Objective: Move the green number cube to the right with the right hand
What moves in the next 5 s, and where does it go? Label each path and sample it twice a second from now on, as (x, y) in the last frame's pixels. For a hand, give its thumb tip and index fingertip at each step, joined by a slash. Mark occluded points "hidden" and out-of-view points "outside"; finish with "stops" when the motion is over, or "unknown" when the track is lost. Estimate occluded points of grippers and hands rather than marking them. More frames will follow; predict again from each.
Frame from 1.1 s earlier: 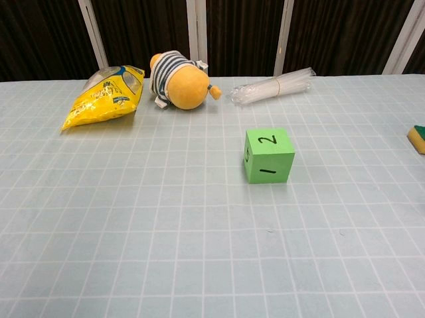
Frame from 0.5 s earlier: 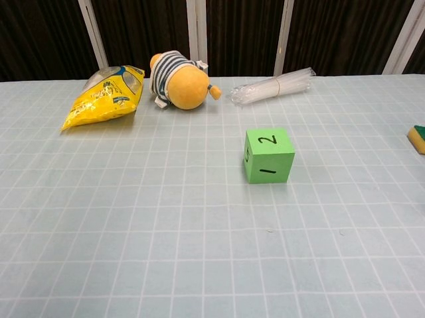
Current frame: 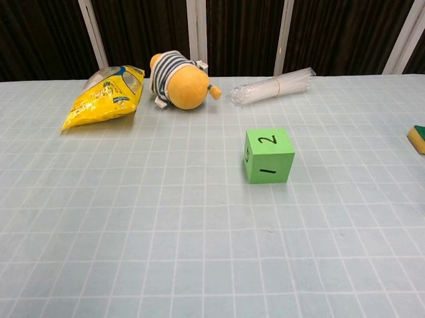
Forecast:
green number cube: (268, 155) (268, 155) (268, 155) (268, 155) (268, 155) (268, 155) (271, 155) (284, 155) (300, 153) (313, 152) (317, 152)
right robot hand: outside outside (338, 128)/(316, 82) (281, 133)/(260, 127) (255, 143)/(239, 140) (253, 151)/(239, 149) (266, 157)/(252, 156) (291, 162)/(275, 160) (324, 162)/(304, 160) (357, 164)/(336, 162) (373, 159)/(353, 159)

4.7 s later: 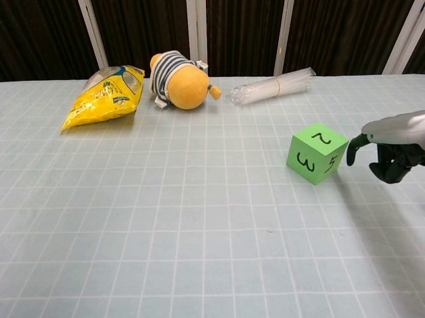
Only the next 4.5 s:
green number cube: (317, 152) (317, 152) (317, 152) (317, 152) (314, 150) (311, 144) (308, 140) stops
right robot hand: (371, 165)/(350, 164) (375, 155)/(355, 156) (380, 158)/(358, 159) (371, 159)/(348, 160) (361, 157)/(340, 157) (353, 148)/(335, 149) (347, 143)/(331, 144) (367, 128)/(350, 128) (424, 90)/(399, 62) outside

